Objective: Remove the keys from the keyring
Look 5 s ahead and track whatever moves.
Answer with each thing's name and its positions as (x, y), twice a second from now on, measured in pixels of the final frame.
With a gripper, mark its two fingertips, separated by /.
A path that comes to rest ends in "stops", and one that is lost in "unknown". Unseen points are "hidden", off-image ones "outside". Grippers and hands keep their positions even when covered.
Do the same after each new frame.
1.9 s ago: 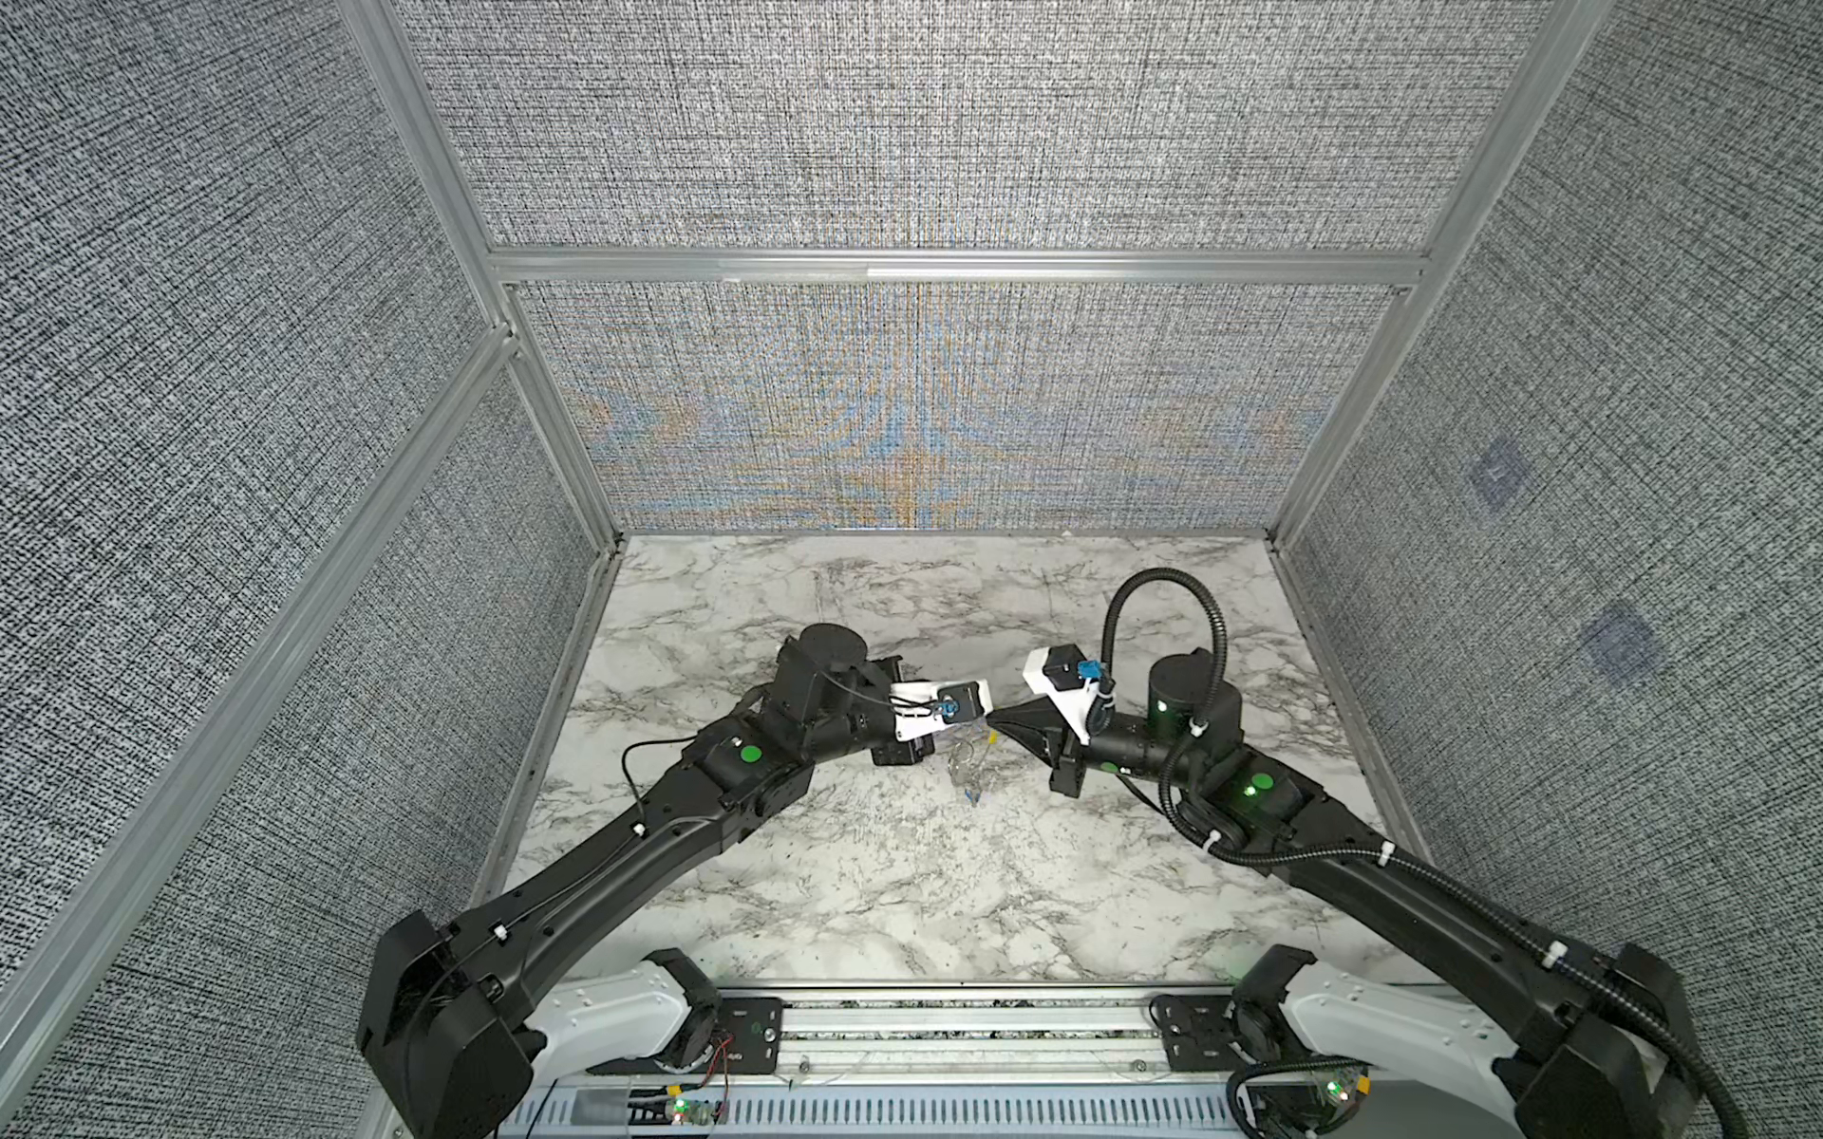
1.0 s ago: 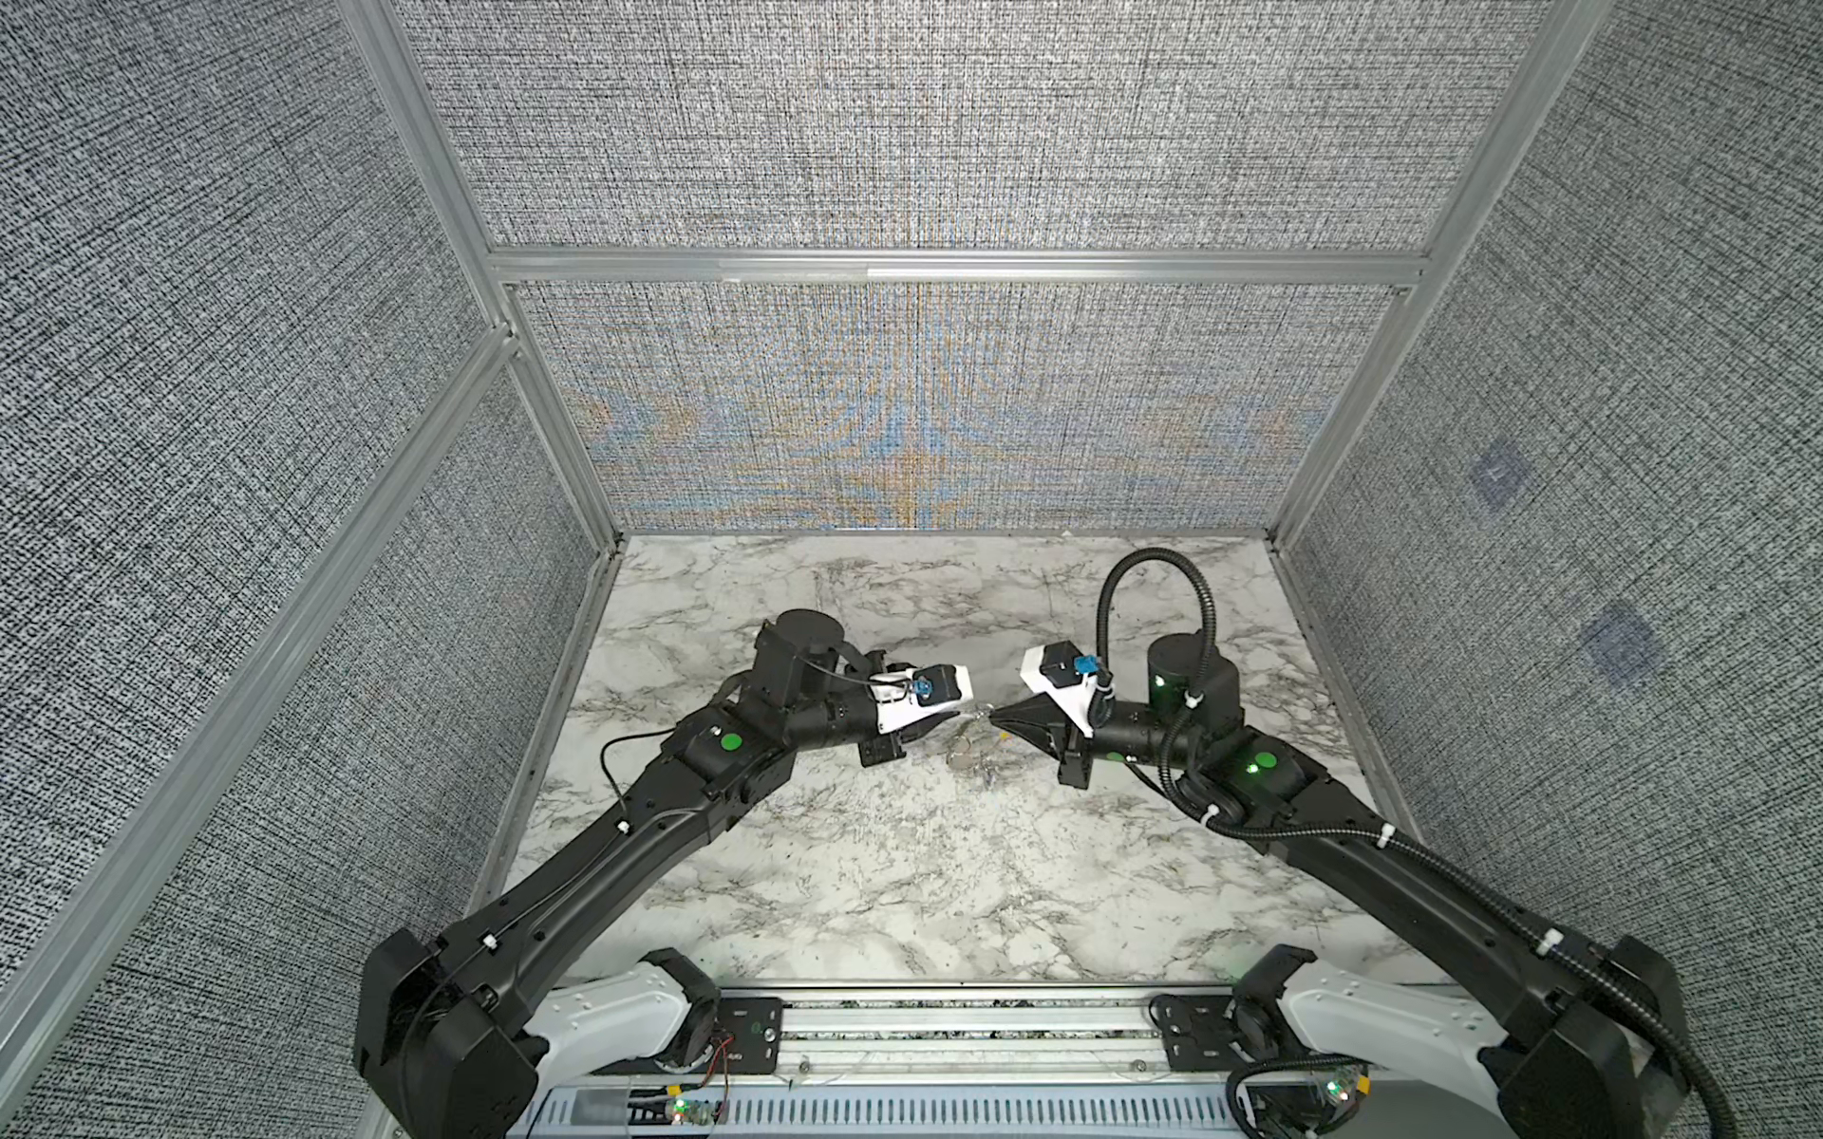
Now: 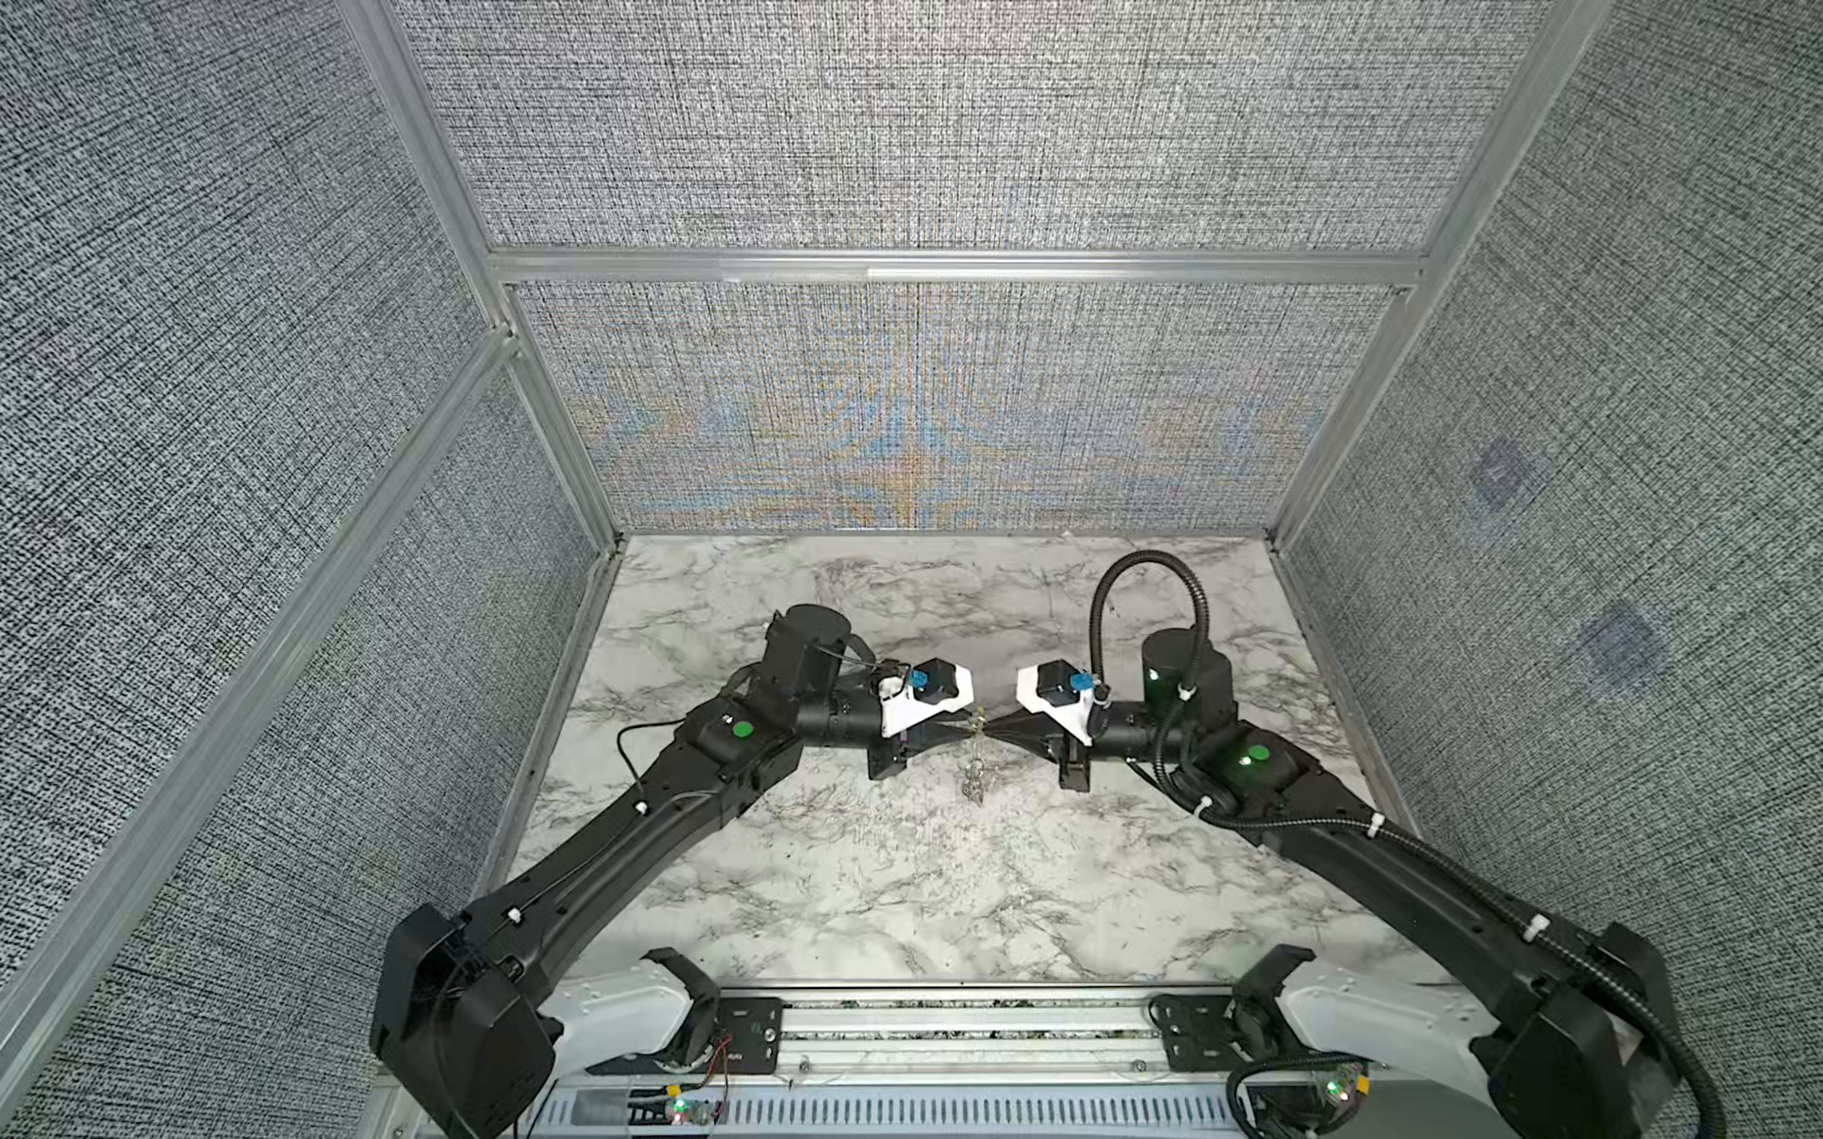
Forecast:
left gripper: (974, 726)/(974, 732) (974, 716)/(974, 722) (975, 698)/(975, 704) (975, 700)/(975, 708) (963, 696)/(967, 715) (951, 693)/(959, 722) (954, 700)/(965, 729) stops
right gripper: (983, 723)/(983, 729) (987, 714)/(984, 725) (1000, 686)/(989, 718) (990, 688)/(982, 707) (984, 698)/(980, 710) stops

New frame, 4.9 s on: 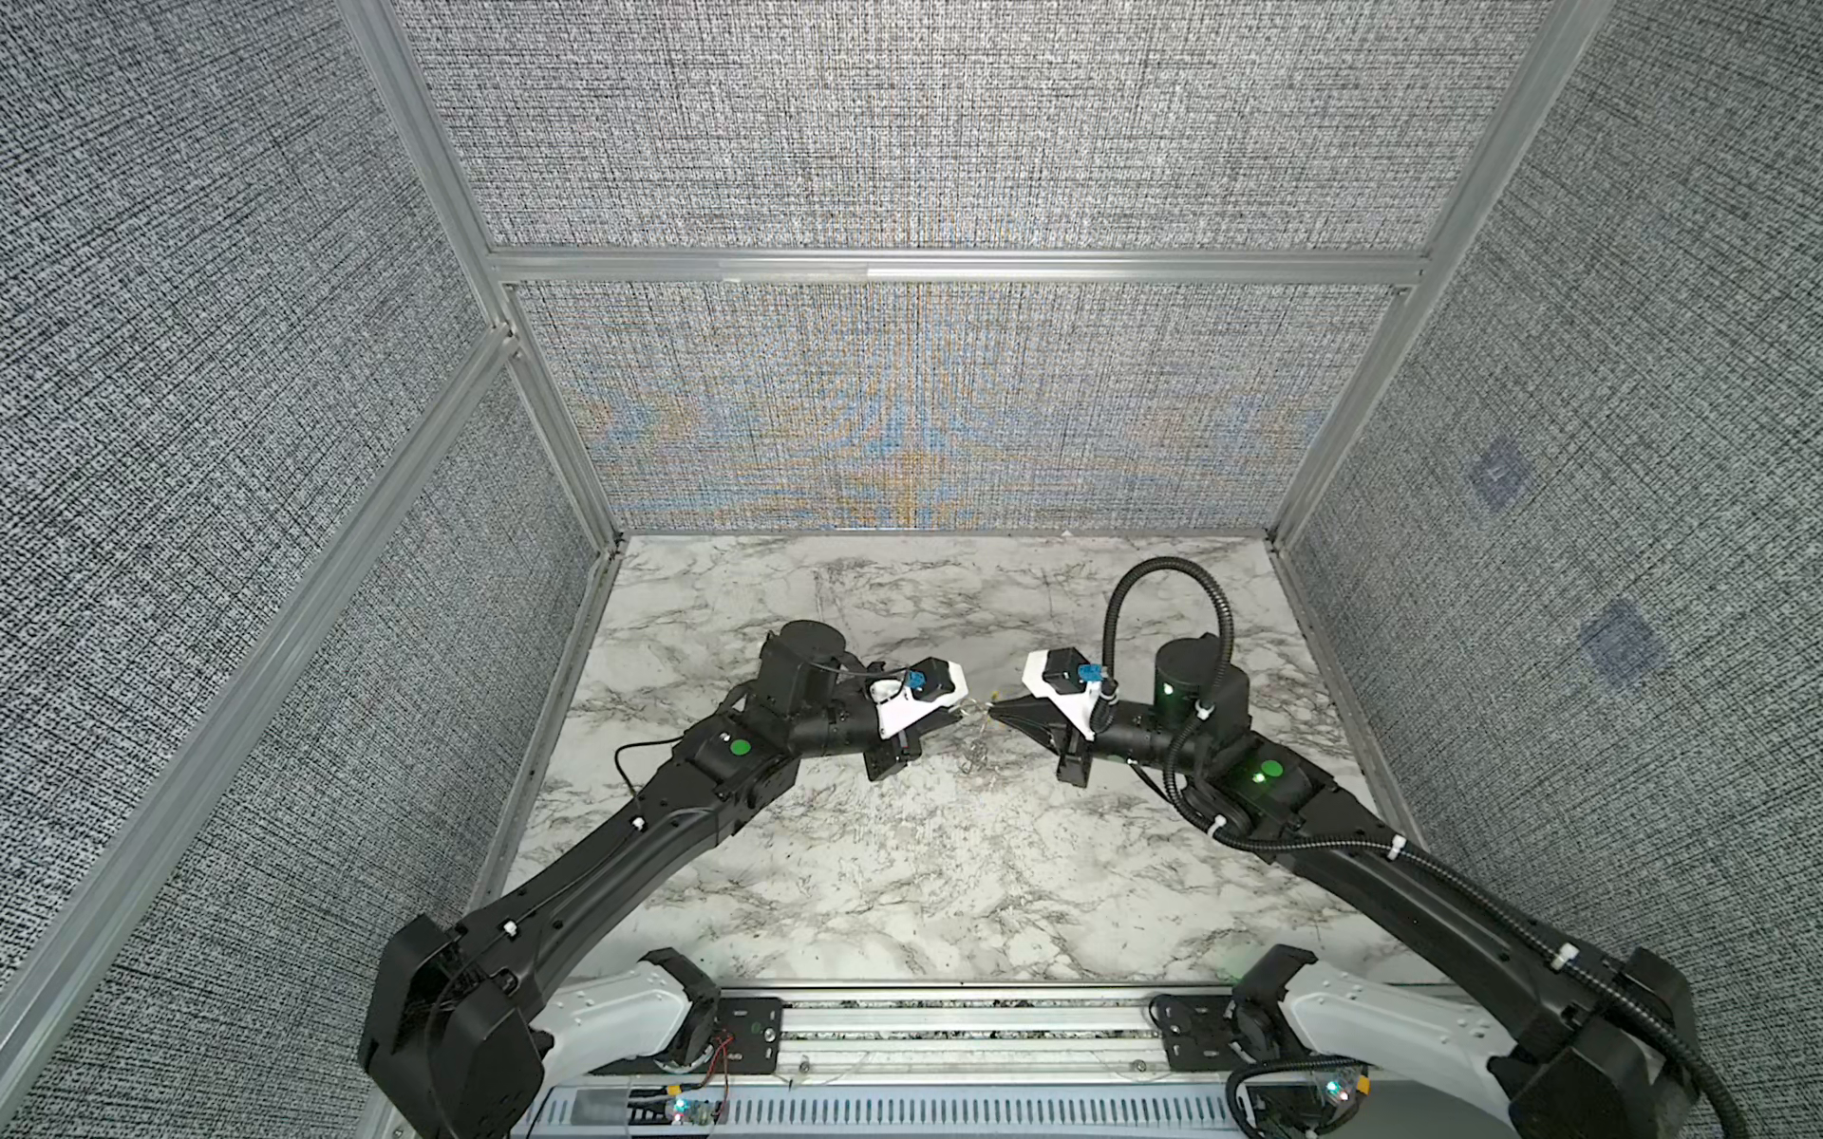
left gripper: (960, 712)/(963, 718) (960, 716)/(963, 724) (963, 719)/(964, 728) (964, 720)/(966, 733) (960, 720)/(966, 742) (956, 719)/(969, 754) (968, 711)/(985, 750) (973, 709)/(987, 742) stops

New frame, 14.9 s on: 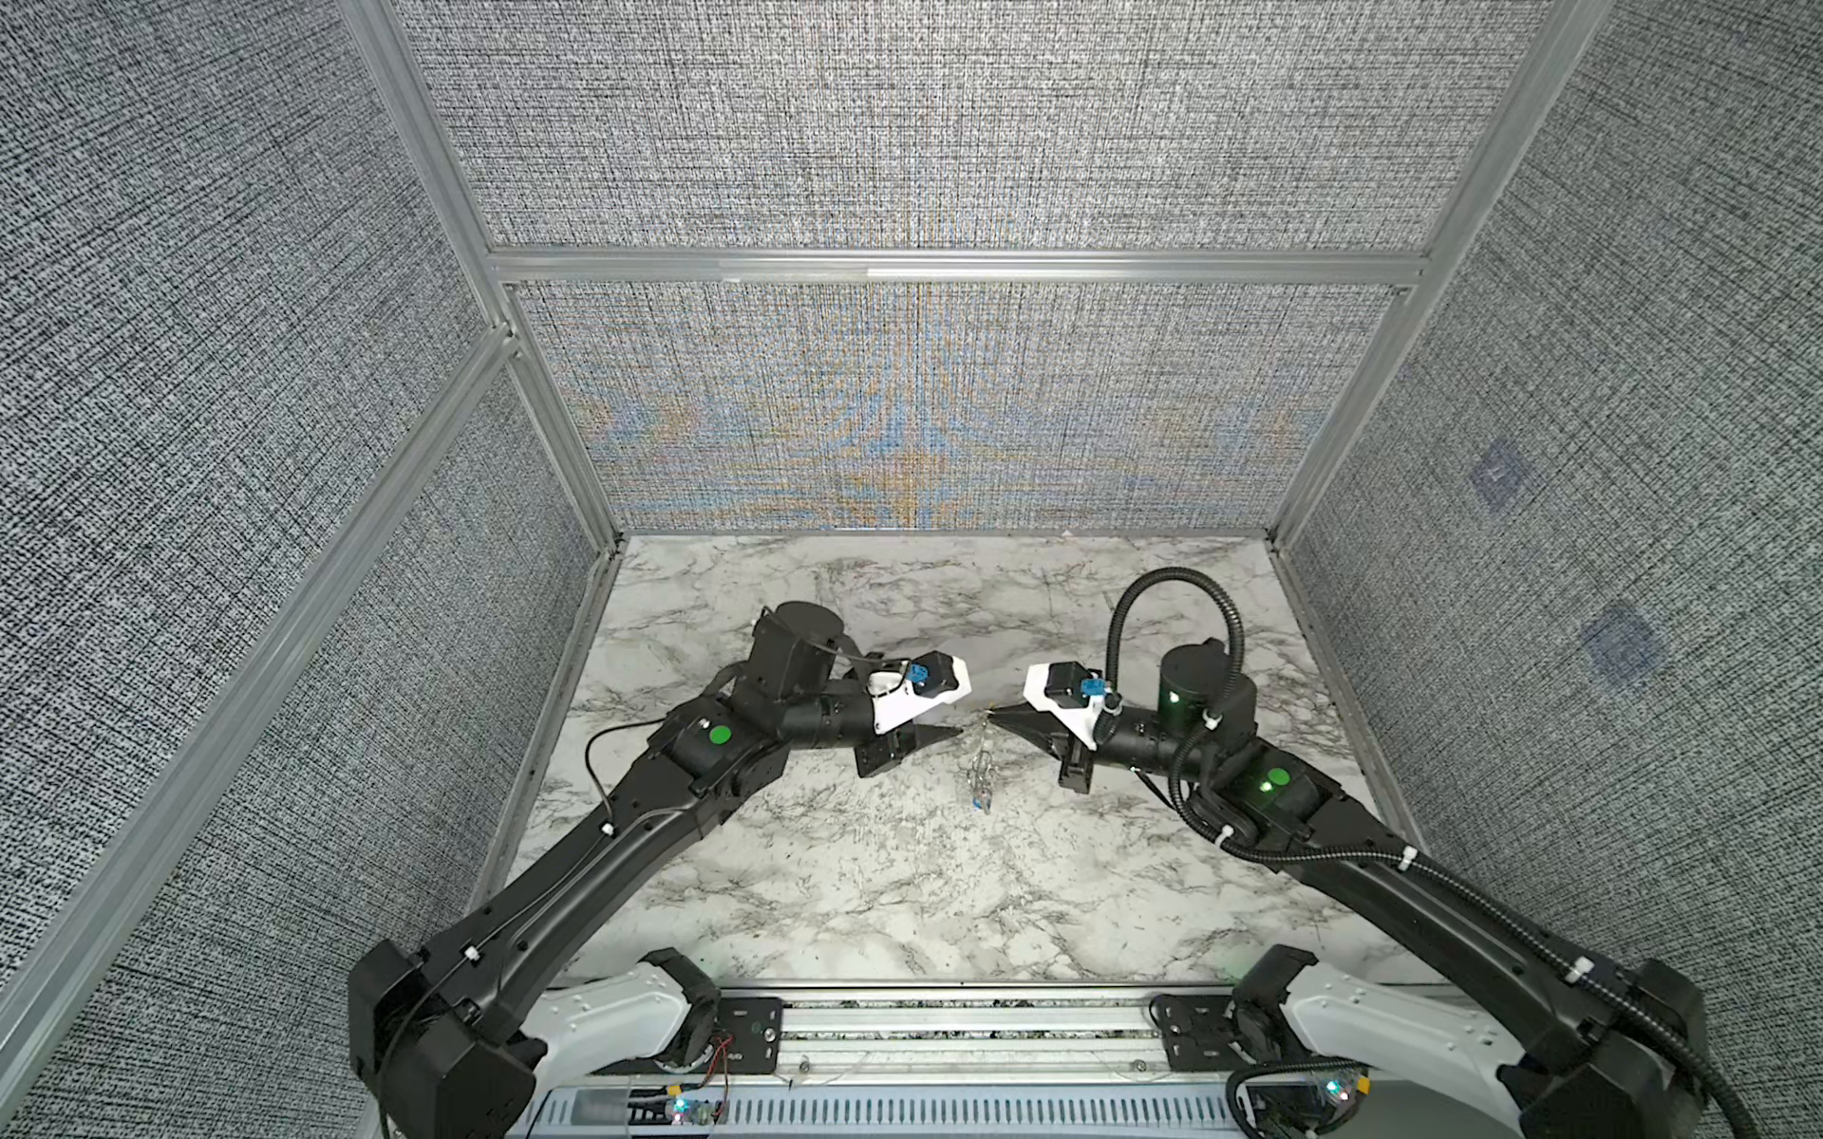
keyring with keys and yellow tag: (980, 757) (975, 748) (971, 733) (969, 709) (974, 712) (972, 719) (971, 723) (971, 736) (973, 750) (977, 763) (986, 772)
right gripper: (986, 712)/(986, 718) (981, 700)/(981, 706) (977, 686)/(977, 692) (977, 667)/(977, 673) (980, 672)/(980, 681) (975, 680)/(975, 686) (972, 685)/(972, 691) (974, 696)/(974, 702) (982, 716)/(982, 722) (990, 734)/(990, 739) (997, 741)/(997, 746)

